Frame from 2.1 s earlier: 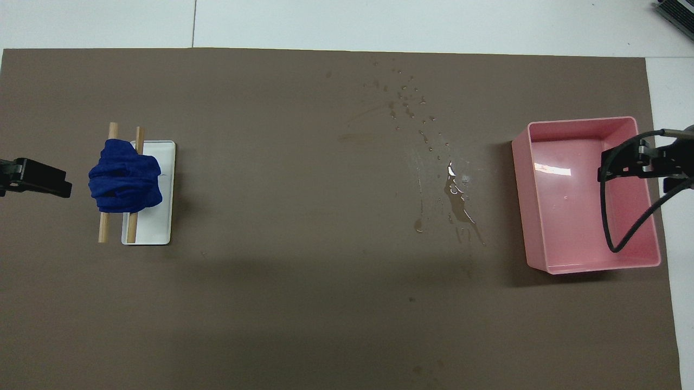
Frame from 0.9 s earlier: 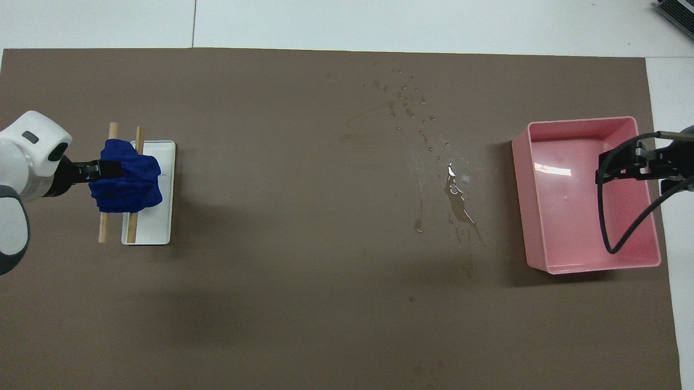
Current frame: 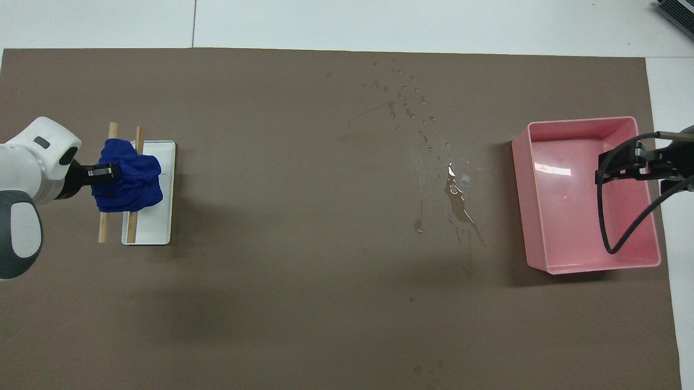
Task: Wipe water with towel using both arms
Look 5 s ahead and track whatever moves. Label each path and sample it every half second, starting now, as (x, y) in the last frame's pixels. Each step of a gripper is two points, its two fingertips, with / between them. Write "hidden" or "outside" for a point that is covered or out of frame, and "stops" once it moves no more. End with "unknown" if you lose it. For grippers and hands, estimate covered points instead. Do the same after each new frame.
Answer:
blue towel: (127, 178) (126, 177) (129, 174) (192, 164) (291, 164) (333, 155) (355, 149) (364, 149) (364, 148) (377, 148) (415, 166)
robot's left gripper: (113, 173)/(88, 178) (108, 173)/(91, 176) (105, 164)/(97, 169) (175, 143)/(174, 155) (270, 148)/(270, 161) (317, 145)/(320, 158) (342, 137)/(345, 150) (354, 134)/(358, 148) (351, 132)/(356, 149) (294, 102)/(302, 161) (229, 134)/(199, 178)
robot's right gripper: (661, 188)/(599, 178) (661, 188)/(599, 178) (661, 188)/(599, 178) (654, 188)/(594, 177) (578, 191)/(528, 159) (452, 171)/(427, 115) (399, 158)/(379, 101) (372, 163)/(356, 122) (369, 151)/(362, 133) (389, 150)/(383, 138) (429, 168)/(422, 160)

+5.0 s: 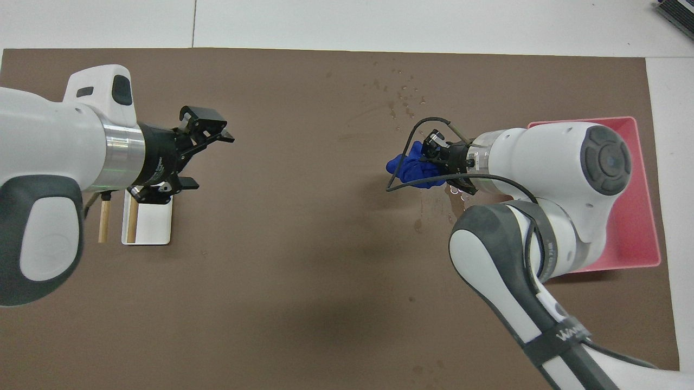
blue towel: (416, 167) (427, 164) (446, 179) (465, 212) (477, 249) (490, 271) (537, 246) (575, 227) (567, 228) stops
robot's left gripper: (226, 136)/(195, 179) (124, 190)/(62, 192) (109, 180)/(49, 177) (98, 165)/(37, 164) (89, 172)/(27, 172) stops
robot's right gripper: (429, 168)/(422, 160) (440, 165)/(433, 160) (458, 188)/(451, 182) (476, 223)/(469, 217) (487, 270)/(479, 264) (502, 273)/(493, 267) (579, 237)/(568, 232) (586, 232)/(575, 228) (574, 230)/(562, 226) (618, 209)/(577, 197) (655, 184)/(600, 174)

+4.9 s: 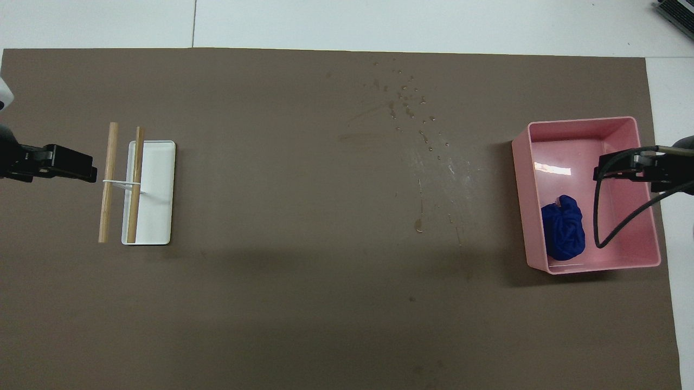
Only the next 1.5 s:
robot's right gripper: (651, 186)/(596, 175) (677, 184)/(613, 177) (638, 176)/(576, 168) (649, 180)/(587, 172)

